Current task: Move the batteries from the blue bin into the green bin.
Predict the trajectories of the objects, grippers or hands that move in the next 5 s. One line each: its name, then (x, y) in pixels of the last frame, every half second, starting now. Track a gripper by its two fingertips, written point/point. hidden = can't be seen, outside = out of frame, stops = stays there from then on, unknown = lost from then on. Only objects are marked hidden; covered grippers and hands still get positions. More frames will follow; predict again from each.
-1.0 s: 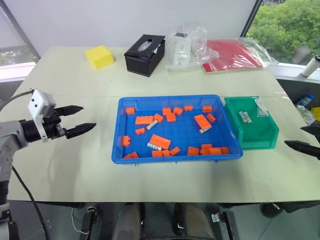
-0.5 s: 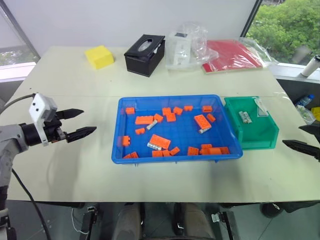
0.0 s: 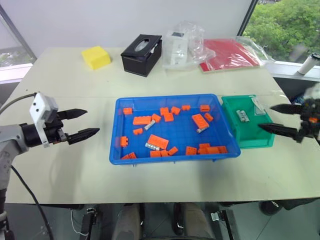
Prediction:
silver battery: (150, 125) (150, 125) (148, 126) (146, 127) (145, 130) (165, 93) (246, 122) hidden (255, 134) (254, 134) (257, 136)
silver battery: (152, 146) (152, 146) (151, 147) (150, 147) (150, 147) (153, 147) (150, 147) (153, 146) (152, 146) (164, 131) (194, 91)
long orange brick: (158, 142) (158, 142) (157, 142) (157, 142) (157, 142) (162, 140) (159, 140) (162, 140) (163, 140) (166, 139) (173, 137)
left gripper: (87, 112)/(100, 129) (98, 124)/(107, 145) (97, 123)/(107, 145) (97, 122)/(107, 144) (100, 116)/(110, 140) (113, 116)/(121, 139) (118, 109)/(126, 131) (121, 111)/(127, 134) (123, 119)/(127, 145) (127, 118)/(131, 144) (132, 116)/(136, 141)
right gripper: (270, 107)/(258, 125) (172, 113)/(171, 134) (158, 117)/(156, 136) (147, 121)/(145, 137) (146, 127)/(146, 133) (166, 92)/(165, 97) (248, 117)/(243, 119) (170, 108)/(163, 119) (150, 133)/(144, 144) (161, 123)/(157, 131) (190, 87)/(186, 90)

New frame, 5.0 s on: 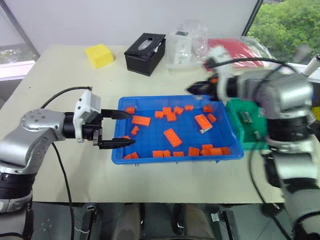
silver battery: (194, 91) (232, 113) (246, 134) hidden hidden (249, 136) (246, 134) (247, 134) (248, 135) (250, 136) (251, 137)
silver battery: (206, 130) (204, 129) (202, 128) (201, 129) (199, 130) (198, 131) (196, 130) (198, 130) (211, 127) (232, 122) (249, 117)
long orange brick: (203, 122) (202, 122) (200, 121) (186, 115) (173, 109) (155, 113) (152, 126) (153, 128) (154, 127) stops
left gripper: (132, 116)/(136, 141) (134, 114)/(138, 140) (136, 112)/(140, 138) (137, 111)/(141, 137) (138, 111)/(142, 137) (139, 110)/(142, 136) (140, 108)/(144, 134) (138, 106)/(142, 132) (135, 106)/(140, 130) (131, 105)/(137, 127) (120, 105)/(129, 125)
right gripper: (190, 87)/(186, 90) (216, 99)/(208, 104) (217, 107)/(202, 116) (198, 106)/(186, 114) (179, 104)/(171, 112) (160, 107)/(152, 116) (195, 115)/(197, 133) (199, 121)/(201, 136) (213, 121)/(211, 130) (240, 112)/(231, 122) (266, 110)/(253, 123)

